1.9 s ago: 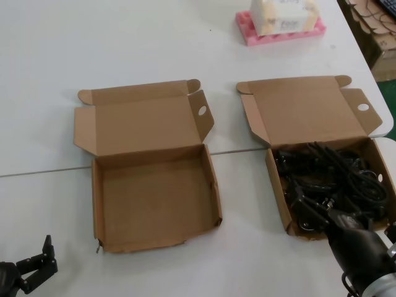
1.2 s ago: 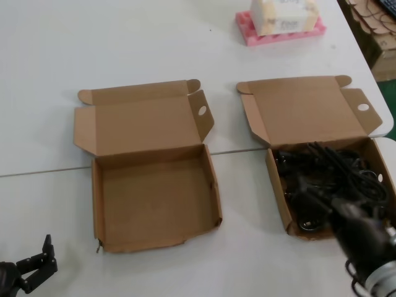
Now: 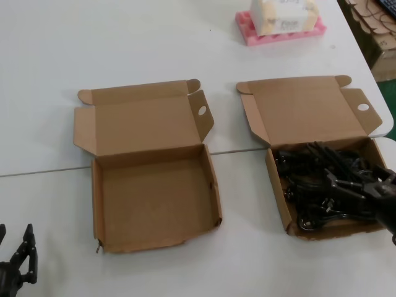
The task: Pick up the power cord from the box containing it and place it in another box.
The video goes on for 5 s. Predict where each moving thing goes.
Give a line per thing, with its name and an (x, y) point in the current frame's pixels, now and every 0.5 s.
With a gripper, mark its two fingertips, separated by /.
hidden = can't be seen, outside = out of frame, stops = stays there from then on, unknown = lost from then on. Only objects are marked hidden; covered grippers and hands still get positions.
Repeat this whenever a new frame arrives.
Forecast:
bundled black power cord: (349, 173) (349, 173) (348, 173) (347, 174) (345, 174) (344, 174) (344, 175) (345, 173) (347, 169) (349, 153) (293, 132)
robot's left gripper: (22, 216)/(51, 216) (31, 215)/(43, 215) (34, 214)/(40, 214) stops
robot's right gripper: (328, 173)/(378, 167) (330, 175)/(372, 168) (340, 171)/(362, 167) (350, 162)/(358, 161) (345, 145)/(350, 143) (352, 166)/(358, 163) (343, 180)/(358, 172) (341, 178)/(359, 169) (348, 170)/(358, 165) (350, 154)/(360, 149) (303, 129)/(313, 125)

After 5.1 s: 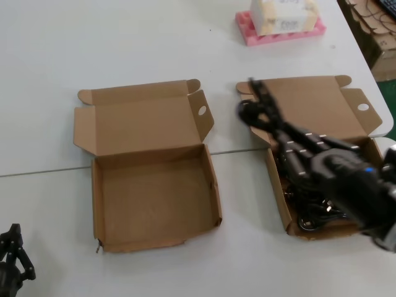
bundled black power cord: (279, 127) (228, 144) (177, 161) (162, 174) (170, 183) (179, 193) (183, 197) stops
robot's left gripper: (34, 214)/(40, 214) (34, 214)/(40, 214) (34, 214)/(40, 214) (34, 214)/(40, 214) (34, 214)/(40, 214) (34, 214)/(40, 214) (29, 215)/(45, 215) (18, 217)/(54, 217) (4, 222)/(64, 221) outside/(68, 224) outside/(68, 224)
robot's right gripper: (281, 132)/(291, 127) (198, 166)/(208, 159) (147, 168)/(154, 159) (172, 175)/(181, 165) (187, 147)/(211, 127) (212, 63)/(268, 38) (219, 87)/(288, 65) (236, 107)/(302, 95) (256, 131)/(316, 129) (277, 159)/(332, 165) (295, 184)/(346, 197)

